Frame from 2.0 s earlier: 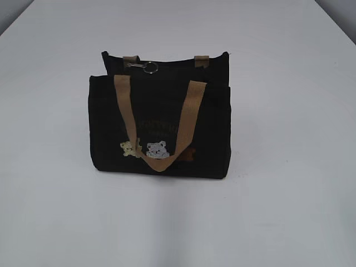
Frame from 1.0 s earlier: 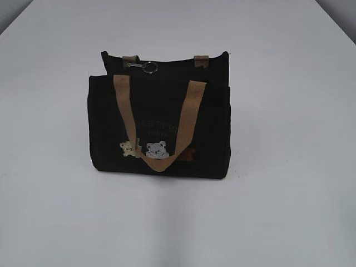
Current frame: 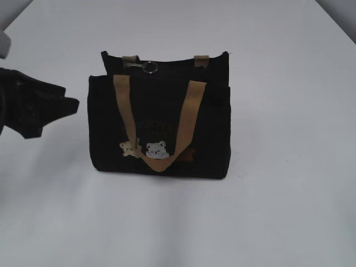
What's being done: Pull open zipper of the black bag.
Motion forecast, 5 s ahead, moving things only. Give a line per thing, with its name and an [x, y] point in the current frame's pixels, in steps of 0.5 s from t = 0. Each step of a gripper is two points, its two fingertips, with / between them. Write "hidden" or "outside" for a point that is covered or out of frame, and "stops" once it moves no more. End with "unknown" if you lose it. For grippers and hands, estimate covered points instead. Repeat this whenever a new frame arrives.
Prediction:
black tote bag with tan handles: [160, 117] [161, 117] [162, 117] [164, 117] [165, 116] [166, 116] [167, 116] [172, 121] stops
robot's left gripper: [64, 89]/[75, 100] [86, 97]/[96, 115] [113, 100]/[114, 104] [116, 100]/[117, 103] [116, 101]/[117, 103] [116, 101]/[117, 103] [118, 98]/[119, 101] [122, 98]/[123, 101] [120, 101]/[121, 104] stops
robot's right gripper: outside outside outside [230, 35]/[246, 31] [149, 61]/[160, 51] [150, 71]/[155, 66] [156, 65]/[158, 63] [166, 63]/[167, 63] [157, 51]/[162, 51] [155, 56]/[168, 57] [153, 53]/[165, 52]

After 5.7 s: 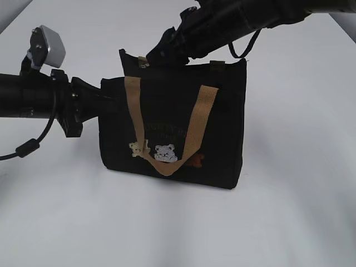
robot's right gripper: [151, 62]/[160, 57] [156, 62]/[156, 62] [172, 60]/[172, 60] [261, 51]/[261, 51] [155, 57]/[166, 62] [160, 56]/[172, 61] [171, 61]/[181, 65] [164, 68]/[175, 72] [160, 63]/[171, 68] [166, 52]/[166, 52] [185, 69]/[185, 69]

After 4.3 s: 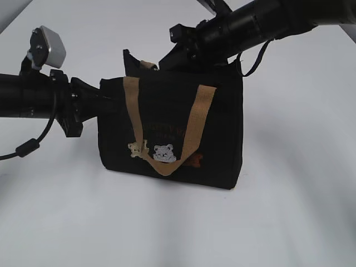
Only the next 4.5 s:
robot's left gripper: [118, 102]/[120, 104] [118, 102]/[120, 104] [119, 102]/[120, 105] [114, 100]/[116, 103] [61, 88]/[74, 88] outside outside stops
robot's right gripper: [161, 69]/[162, 70] [169, 54]/[169, 54] [227, 64]/[227, 64] [245, 73]/[253, 71] [267, 53]/[287, 49] outside outside stops

